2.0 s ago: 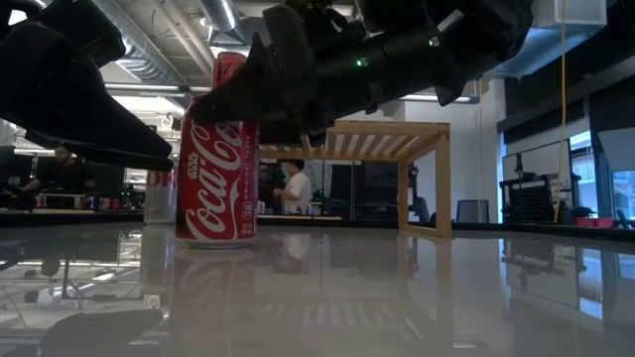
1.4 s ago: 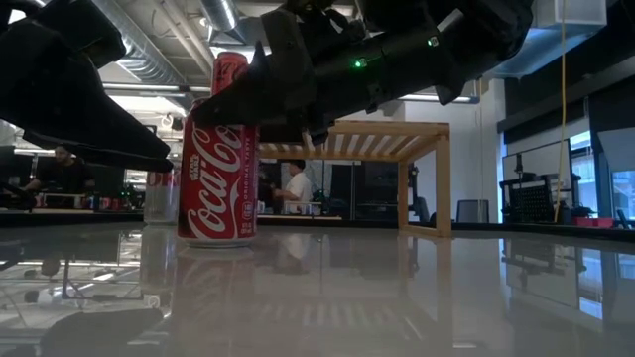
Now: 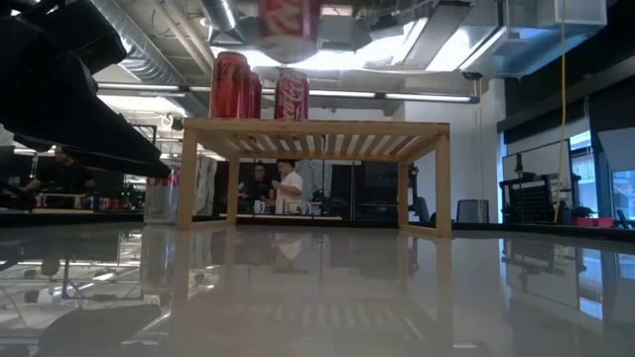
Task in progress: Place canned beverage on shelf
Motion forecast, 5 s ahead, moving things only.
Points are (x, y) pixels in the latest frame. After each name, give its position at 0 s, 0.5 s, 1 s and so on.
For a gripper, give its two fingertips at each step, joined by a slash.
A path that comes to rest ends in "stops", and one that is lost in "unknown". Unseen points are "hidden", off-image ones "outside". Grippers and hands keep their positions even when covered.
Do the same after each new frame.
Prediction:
red Coca-Cola can: (291, 10) (305, 43) (295, 85) (285, 86) stops
robot's left gripper: (171, 175)/(161, 160) (172, 172)/(165, 158) (173, 172)/(165, 157) (172, 172)/(165, 157) (172, 173)/(165, 157) (172, 174)/(162, 155) (185, 178)/(179, 152) (208, 143)/(199, 102) (277, 70)/(284, 4) (304, 109)/(325, 36) (309, 112)/(330, 41)
robot's right gripper: outside (293, 1)/(310, 19) (283, 51)/(300, 65) (275, 56)/(293, 70) (272, 50)/(295, 67) (313, 3)/(330, 22) outside/(437, 24) (609, 21)/(584, 72) outside outside outside

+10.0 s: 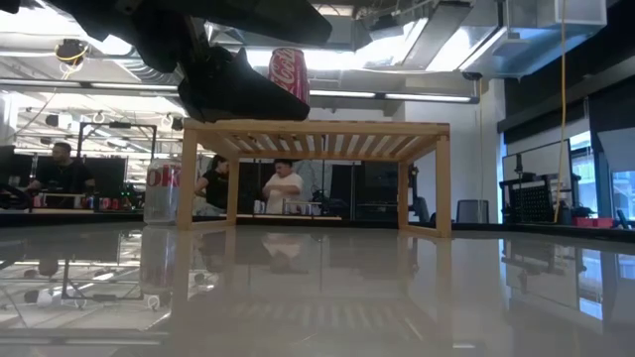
green Sprite can: hidden hidden (427, 30) (386, 61) (359, 83) (356, 86) (352, 89) (348, 92) (342, 94) stops
robot's left gripper: (311, 113)/(331, 41) (282, 87)/(285, 9) (265, 112)/(248, 58) (258, 157)/(257, 127) (255, 156)/(252, 122) (255, 156)/(253, 122) (256, 156)/(253, 122) (256, 156)/(253, 121) (256, 155)/(253, 122) (262, 144)/(258, 91) (236, 39)/outside
robot's right gripper: outside outside (414, 9)/(420, 26) (380, 44)/(394, 55) (354, 67)/(369, 76) (345, 79)/(360, 87) (344, 80)/(357, 87) (344, 80)/(359, 88) (333, 76)/(351, 85) (372, 18)/(381, 38) outside/(408, 18)

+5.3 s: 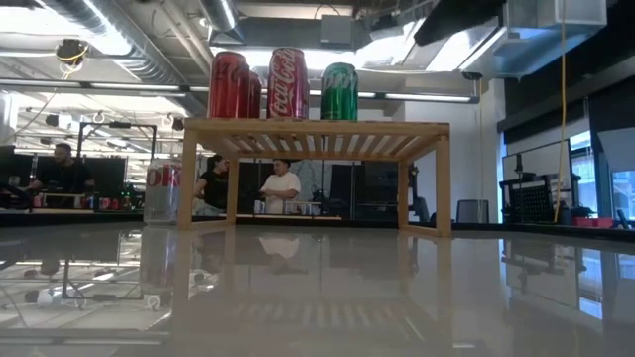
green Sprite can: hidden hidden hidden hidden hidden hidden (180, 81) (225, 157) (219, 162) stops
robot's left gripper: (147, 2)/outside outside outside outside outside outside (189, 81)/(176, 31) (237, 146)/(230, 119) (235, 146)/(231, 114) (213, 55)/(197, 7) (121, 116)/(71, 84)
robot's right gripper: (456, 1)/(418, 40) outside/(446, 73) outside/(444, 72) outside/(444, 69) outside/(442, 70) (535, 3)/(445, 76) (540, 29)/(451, 89) (553, 46)/(462, 105) (551, 43)/(461, 104) (549, 41)/(461, 104) (474, 8)/(428, 80)

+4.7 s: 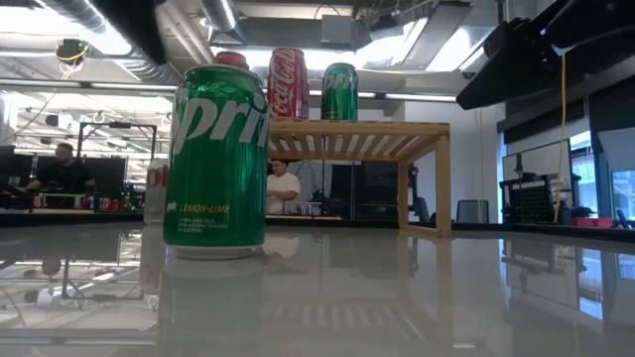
green Sprite can: (216, 162) (216, 162) (216, 162) (213, 162) (209, 162) (232, 128) (285, 65) (342, 6) (349, 21) (342, 53) (340, 71)
robot's left gripper: (163, 64)/(131, 21) (127, 151)/(83, 123) (168, 148)/(139, 126) (183, 147)/(163, 128) (185, 143)/(165, 124) (178, 140)/(151, 117) (166, 135)/(133, 100) (167, 135)/(137, 98) stops
robot's right gripper: (549, 39)/(461, 103) (405, 31)/(383, 92) (284, 95)/(294, 136) (221, 107)/(247, 140) (170, 114)/(211, 142) (173, 125)/(203, 141) (247, 4)/(263, 39) outside (324, 2)/(339, 16) (322, 41)/(337, 51) (317, 73)/(333, 81)

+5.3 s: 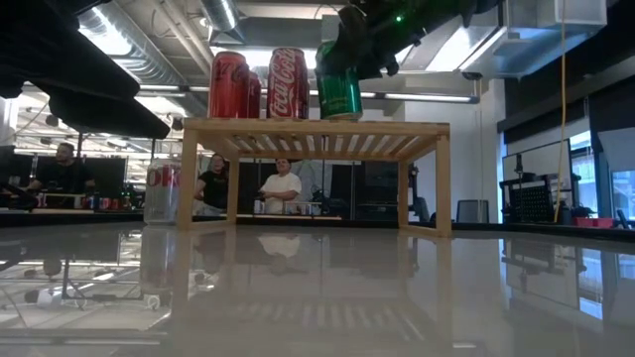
robot's left gripper: (170, 133)/(141, 95) (170, 133)/(140, 95) (169, 134)/(139, 95) (169, 134)/(139, 95) (169, 130)/(137, 85) (170, 129)/(137, 81) stops
robot's right gripper: (317, 73)/(334, 81) (318, 77)/(338, 83) (321, 57)/(340, 65) (339, 20)/(354, 31) outside/(439, 0) outside/(514, 9) (619, 75)/(618, 89) outside outside outside outside

